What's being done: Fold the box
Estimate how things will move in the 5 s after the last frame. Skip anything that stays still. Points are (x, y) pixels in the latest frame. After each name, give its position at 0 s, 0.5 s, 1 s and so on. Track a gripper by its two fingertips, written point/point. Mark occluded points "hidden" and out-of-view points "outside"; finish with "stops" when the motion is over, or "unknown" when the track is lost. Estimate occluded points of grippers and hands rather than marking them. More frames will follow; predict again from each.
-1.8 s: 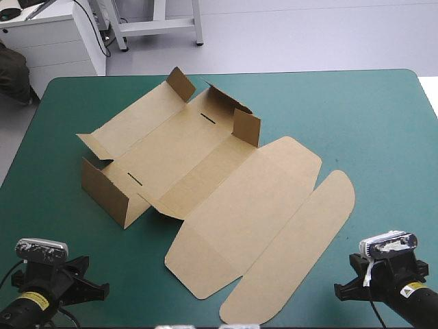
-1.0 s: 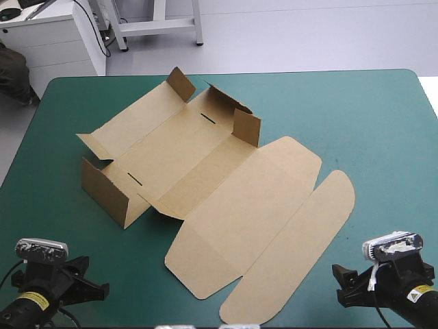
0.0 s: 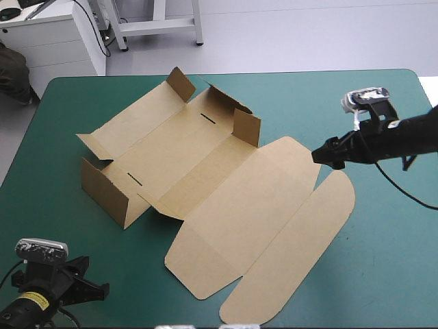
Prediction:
brown cardboard box: (222, 191) (222, 191) (222, 191) (222, 191) (222, 190) (222, 192) (223, 203) (224, 213) (227, 215) stops
right gripper: (314, 160)/(313, 154) (290, 153)/(289, 148) (266, 146)/(265, 142) (242, 139)/(241, 136) (243, 136)/(242, 132) (241, 134)/(240, 129) (230, 134)/(228, 130) (218, 135)/(216, 132) (251, 118)/(248, 114) (285, 106)/(283, 100) (314, 135)/(312, 128)

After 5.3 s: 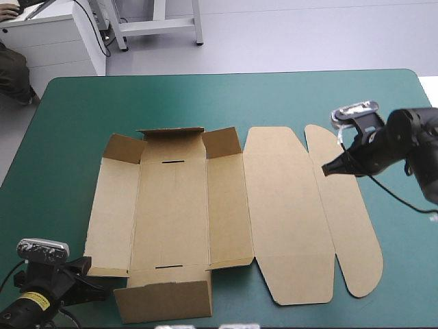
left gripper: (91, 258)/(109, 289) (89, 243)/(106, 273) (87, 228)/(104, 256) (100, 211)/(112, 232) (137, 189)/(139, 195) (94, 169)/(95, 175) (74, 169)/(76, 175) (96, 193)/(93, 208) (119, 216)/(111, 239) (125, 225)/(119, 238) (120, 227)/(118, 230)
right gripper: (325, 174)/(322, 167) (336, 219)/(342, 203) (348, 263)/(362, 239) (355, 291)/(375, 261) (355, 291)/(376, 261) (355, 292)/(376, 261) (353, 294)/(373, 264) stops

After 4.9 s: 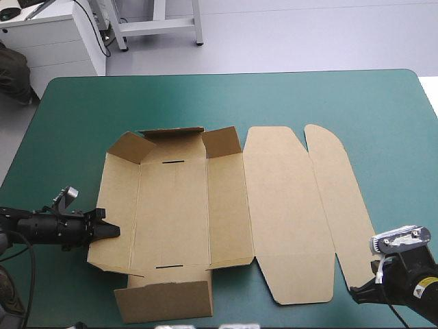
brown cardboard box: (230, 215) (229, 204) (230, 192) (246, 191) (251, 204) (251, 223) (244, 227) (240, 235) (240, 240) stops
left gripper: (120, 231)/(118, 234) (122, 200)/(121, 203) (132, 165)/(131, 168) (160, 158)/(158, 162) (179, 144)/(180, 147) (201, 139)/(201, 143) (187, 145)/(187, 149) (194, 154)/(194, 158) (208, 162)/(208, 165) stops
right gripper: (351, 292)/(372, 263) (353, 289)/(373, 259) (357, 282)/(378, 248) (359, 272)/(381, 235) (359, 268)/(381, 232) (359, 266)/(381, 231) (359, 264)/(381, 231) (359, 262)/(381, 229) (356, 248)/(376, 217) (339, 195)/(351, 173) (323, 141)/(326, 129)

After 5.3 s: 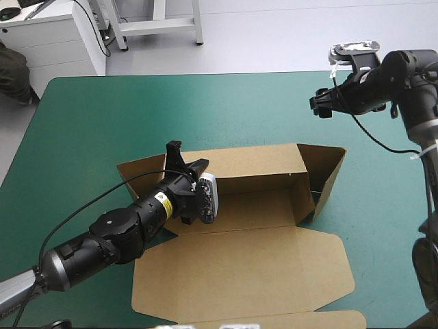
brown cardboard box: (240, 240) (240, 240) (239, 240) (238, 240) (236, 240) (236, 240) (235, 239) (235, 237) (235, 235) (257, 235) (261, 227)
left gripper: (208, 160)/(208, 164) (208, 160)/(208, 164) (208, 160)/(208, 164) (207, 160)/(207, 164) (207, 160)/(207, 164) (206, 159)/(206, 163) (205, 158)/(205, 163) (205, 157)/(205, 161) (207, 154)/(207, 159) (228, 156)/(234, 174) (220, 155)/(230, 196)
right gripper: (313, 111)/(311, 104) (308, 120)/(305, 113) (316, 141)/(314, 133) (318, 163)/(316, 156) (310, 188)/(308, 183) (300, 201)/(297, 197) (285, 202)/(283, 197) (277, 190)/(275, 185) (286, 181)/(288, 171) (292, 173)/(300, 157) (295, 162)/(300, 152)

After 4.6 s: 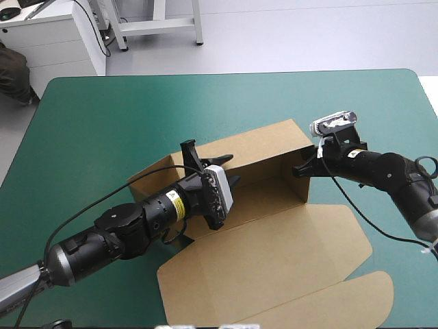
brown cardboard box: (261, 235) (260, 225) (260, 221) (260, 222) (259, 224) (257, 224) (257, 225) (255, 218) (253, 214) (252, 210) (250, 208)
left gripper: (233, 156)/(240, 178) (217, 155)/(228, 200) (164, 133)/(174, 170) (97, 125)/(109, 145) (68, 161)/(79, 175) (73, 191)/(75, 195) stops
right gripper: (293, 171)/(302, 154) (295, 159)/(300, 152) (296, 157)/(299, 153) (296, 160)/(300, 155) (298, 160)/(301, 156) (301, 156)/(304, 152) (294, 142)/(297, 139) (290, 140)/(295, 138) (288, 133)/(293, 132) (285, 125)/(290, 123) (280, 129)/(290, 126)

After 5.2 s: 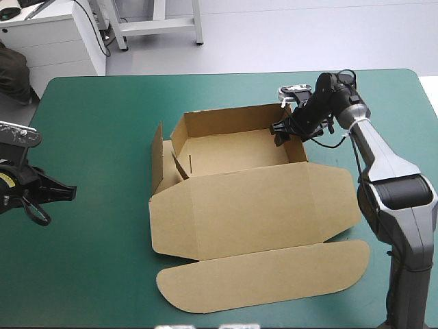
brown cardboard box: (250, 208) (261, 215) (277, 188) (305, 185) (297, 188) (290, 190) (284, 193) (279, 193) (269, 183) (258, 174) (251, 168)
left gripper: (74, 189)/(75, 193) (76, 189)/(78, 193) (74, 189)/(75, 193) (73, 186)/(75, 190) (93, 177)/(95, 180) (118, 170)/(119, 174) (142, 163)/(143, 167) (162, 161)/(163, 165) (164, 150)/(166, 158) (167, 139)/(170, 150) (168, 131)/(172, 145)
right gripper: (277, 142)/(294, 138) (285, 138)/(291, 135) (304, 104)/(309, 102) (350, 103)/(354, 100) (361, 112)/(364, 108) (356, 114)/(358, 109) (349, 115)/(351, 110) (344, 113)/(346, 109) (322, 110)/(324, 105) (299, 106)/(302, 102) (283, 104)/(286, 99)

